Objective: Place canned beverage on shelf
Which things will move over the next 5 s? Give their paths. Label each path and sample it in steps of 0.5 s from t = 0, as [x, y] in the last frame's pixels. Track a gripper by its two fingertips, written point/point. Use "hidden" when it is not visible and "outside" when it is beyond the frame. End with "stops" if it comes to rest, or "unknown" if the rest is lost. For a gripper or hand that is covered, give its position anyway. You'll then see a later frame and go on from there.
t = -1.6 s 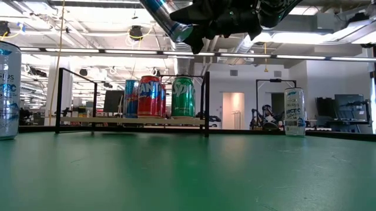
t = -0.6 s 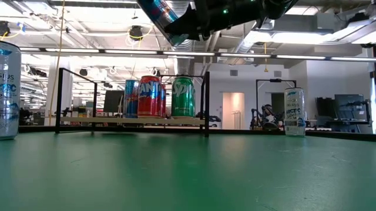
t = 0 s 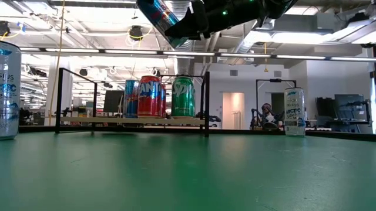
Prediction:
blue Red Bull can: [161, 19] [144, 30] [126, 41] [120, 55] [120, 71] [120, 81] [120, 84] [120, 87] [120, 90] stops
robot's left gripper: [160, 6]/[153, 4] [158, 8]/[152, 6] [134, 26]/[129, 24] [121, 46]/[116, 43] [124, 67]/[117, 65] [130, 68]/[119, 66] [128, 69]/[116, 69] [130, 75]/[118, 75] [131, 80]/[118, 80] stops
robot's right gripper: [166, 33]/[172, 36] [168, 38]/[175, 41] [199, 16]/[204, 22] [216, 18]/[220, 24] [219, 30]/[225, 34] [221, 34]/[227, 38] [221, 34]/[227, 38] [222, 36]/[228, 39] stops

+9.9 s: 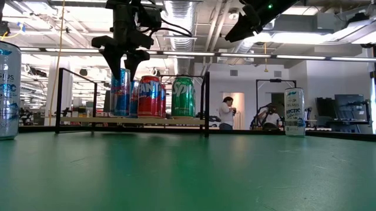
robot's left gripper: [131, 81]/[119, 79] [131, 81]/[118, 80] [132, 80]/[118, 80] [131, 80]/[117, 80] [131, 80]/[117, 80] [130, 70]/[117, 71] [136, 42]/[125, 35] [136, 30]/[126, 18] [132, 21]/[124, 12] [136, 15]/[129, 8] [140, 19]/[134, 13]
robot's right gripper: [224, 39]/[229, 42] [224, 39]/[229, 42] [224, 39]/[229, 42] [224, 39]/[229, 42] [224, 39]/[229, 42] [224, 39]/[229, 42] [227, 44]/[234, 45] [259, 72]/[274, 70] [280, 86]/[300, 80] [283, 97]/[304, 92] [287, 87]/[309, 83]

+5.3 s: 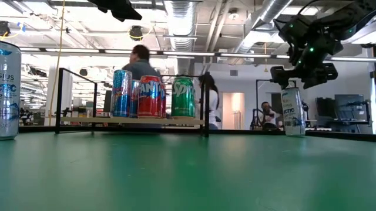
white Celsius can: [293, 112] [295, 112] [296, 112] [297, 113] [290, 105] [270, 86] [251, 67] [224, 37] [190, 28] [179, 33] [177, 35]
robot's left gripper: [141, 18]/[135, 12] [141, 18]/[135, 12] [141, 19]/[134, 13] [141, 19]/[134, 13] [140, 19]/[134, 14] [136, 26]/[129, 18] [137, 21]/[129, 14] [154, 20]/[150, 13] [170, 23]/[164, 12] [183, 35]/[178, 20] [186, 32]/[183, 21]
robot's right gripper: [284, 92]/[306, 90] [281, 82]/[303, 81] [280, 92]/[301, 89] [282, 93]/[303, 89] [282, 101]/[303, 100] [282, 99]/[297, 98] [248, 65]/[259, 67] [223, 11]/[227, 22] outside/[196, 10] [174, 5]/[178, 17] [176, 10]/[181, 22]

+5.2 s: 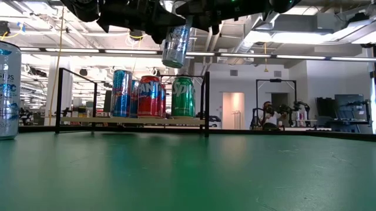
white Celsius can: [177, 35] [175, 29] [173, 34] [160, 16] [156, 0] [163, 3] [164, 5] [163, 5] [160, 15] [159, 18] [158, 19]
robot's left gripper: [186, 29]/[184, 22] [182, 23]/[182, 15] [182, 23]/[182, 16] [173, 16]/[173, 10] outside outside outside outside [165, 6]/outside [160, 7]/outside outside
robot's right gripper: [176, 10]/[181, 21] [180, 8]/[184, 19] [178, 0]/[183, 11] outside outside/[183, 8] outside/[166, 14] [152, 5]/[155, 20] [154, 10]/[156, 21] [155, 28]/[158, 38] stops

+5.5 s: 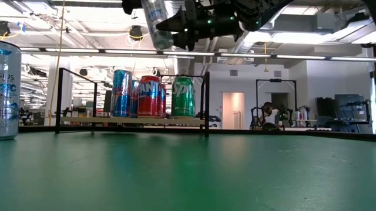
white Celsius can: [156, 21] [130, 33] [119, 52] [115, 73] [112, 87] [107, 92] [101, 95] stops
robot's left gripper: [155, 3]/outside [135, 9]/[137, 5] [123, 39]/[127, 35] [118, 57]/[123, 55] [117, 73]/[123, 72] [114, 81]/[119, 80] [110, 77]/[118, 76] [106, 70]/[116, 69] [102, 73]/[113, 72] [99, 74]/[110, 73] [101, 74]/[109, 73]
robot's right gripper: [156, 25]/[160, 39] [182, 18]/[184, 30] [187, 24]/[189, 35] [189, 30]/[191, 40] stops

